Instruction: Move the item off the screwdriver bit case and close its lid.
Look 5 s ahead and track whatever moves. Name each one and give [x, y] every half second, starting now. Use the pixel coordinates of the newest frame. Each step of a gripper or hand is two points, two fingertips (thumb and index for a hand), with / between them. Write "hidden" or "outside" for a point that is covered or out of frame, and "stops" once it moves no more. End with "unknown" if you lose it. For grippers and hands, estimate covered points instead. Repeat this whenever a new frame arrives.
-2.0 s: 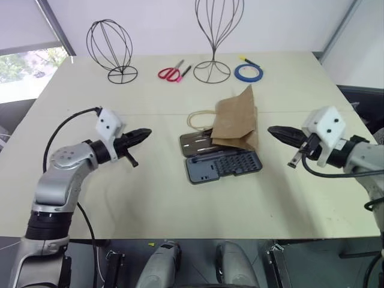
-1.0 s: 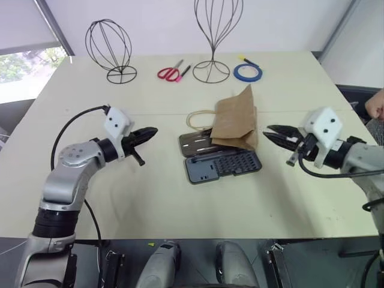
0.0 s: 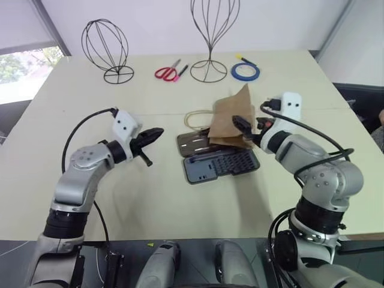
brown paper bag: [230, 120] [229, 119] [227, 118] [246, 115] [334, 108] [336, 125] [331, 124] stops
screwdriver bit case with hinged lid: [218, 154] [218, 154] [218, 154] [218, 154] [218, 154] [218, 154] [215, 154] [215, 154] [214, 157] [213, 160] [211, 170]
left gripper: [164, 129]/[163, 131] [164, 131]/[164, 133] [165, 133]/[164, 134] [166, 133]/[165, 135] [169, 131]/[168, 133] [170, 131]/[170, 133] [170, 131]/[170, 133] [175, 135]/[174, 137] stops
right gripper: [233, 117]/[256, 119] [236, 121]/[251, 121] [239, 126]/[246, 123] [256, 124]/[259, 120] [332, 103]/[335, 101] [324, 125]/[345, 104] [342, 85]/[354, 65] [254, 96]/[277, 79] [244, 115]/[258, 103] [234, 134]/[240, 128] [229, 149]/[231, 146]

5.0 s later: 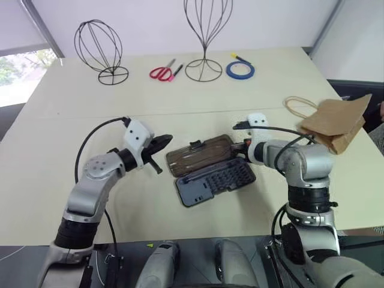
brown paper bag: [331, 124] [331, 124] [331, 124] [324, 120] stops
screwdriver bit case with hinged lid: [211, 170] [203, 161] [206, 154] [198, 160] [196, 167] stops
left gripper: [173, 136]/[172, 137] [175, 137]/[175, 139] [176, 137]/[175, 139] [175, 137]/[175, 139] [175, 137]/[174, 139] [176, 140]/[175, 141] [176, 151]/[175, 153] [172, 175]/[172, 177] [174, 182]/[174, 184] stops
right gripper: [229, 149]/[231, 146] [223, 139]/[224, 137] [229, 137]/[230, 135] [220, 143]/[222, 141] [215, 148]/[220, 144] [213, 144]/[228, 136] [209, 116]/[229, 97] [198, 124]/[213, 108] [202, 136]/[213, 117] [202, 142]/[211, 125] [201, 143]/[208, 131]
human hand: [383, 117]/[381, 121] [383, 116]/[380, 121] [383, 117]/[381, 121] [377, 113]/[373, 116] [378, 113]/[374, 117] [378, 114]/[374, 117] [377, 113]/[373, 116] [378, 114]/[374, 118] [378, 114]/[374, 117] stops

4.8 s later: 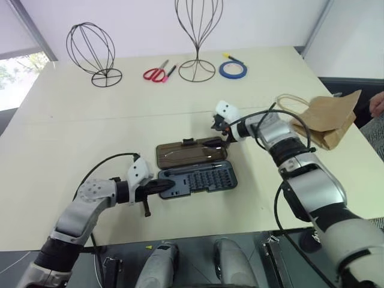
screwdriver bit case with hinged lid: [197, 167] [197, 167] [197, 167] [196, 168] [196, 168] [196, 169] [195, 161] [190, 164] [185, 167] stops
left gripper: [175, 182]/[175, 184] [175, 182]/[175, 184] [175, 182]/[175, 184] [176, 181]/[175, 183] [176, 180]/[175, 182] [176, 179]/[176, 181] [172, 170]/[172, 172] [167, 142]/[167, 144] [137, 116]/[137, 118] [159, 145]/[158, 148] [159, 145]/[158, 148]
right gripper: [201, 143]/[211, 127] [201, 142]/[205, 136] [201, 141]/[203, 139] [203, 142]/[205, 139] [205, 142]/[206, 139] [206, 143]/[208, 140] [211, 139]/[211, 136] [206, 138]/[207, 136] [201, 138]/[201, 136] [200, 137]/[200, 135] [202, 149]/[202, 121]

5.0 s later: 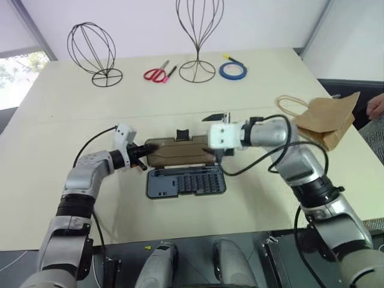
screwdriver bit case with hinged lid: [185, 167] [185, 168] [186, 175] [189, 181] stops
left gripper: [159, 145]/[158, 148] [151, 148]/[151, 151] [155, 154]/[154, 156] [151, 172]/[150, 174] [156, 145]/[155, 147] [178, 152]/[177, 154] [189, 160]/[188, 161] [195, 162]/[194, 164] [196, 163]/[195, 164] [197, 164]/[196, 166] [199, 167]/[198, 169]
right gripper: [202, 149]/[202, 121] [227, 127]/[236, 100] [226, 127]/[237, 101] [215, 132]/[226, 110] [201, 182]/[204, 176] [185, 201]/[185, 198] [184, 201]/[183, 196] [184, 199]/[183, 194] [183, 196]/[183, 193] [183, 194]/[183, 192] [182, 193]/[183, 190]

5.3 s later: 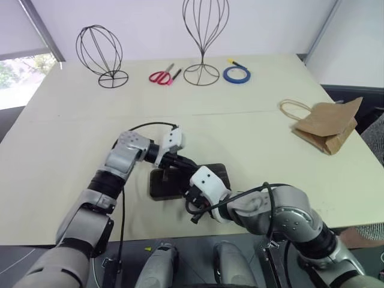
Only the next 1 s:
left gripper: [200, 169]/[199, 171] [202, 173]/[201, 175] [194, 158]/[194, 160]
right gripper: [181, 191]/[182, 189] [184, 194]/[185, 191] [202, 174]/[202, 172]

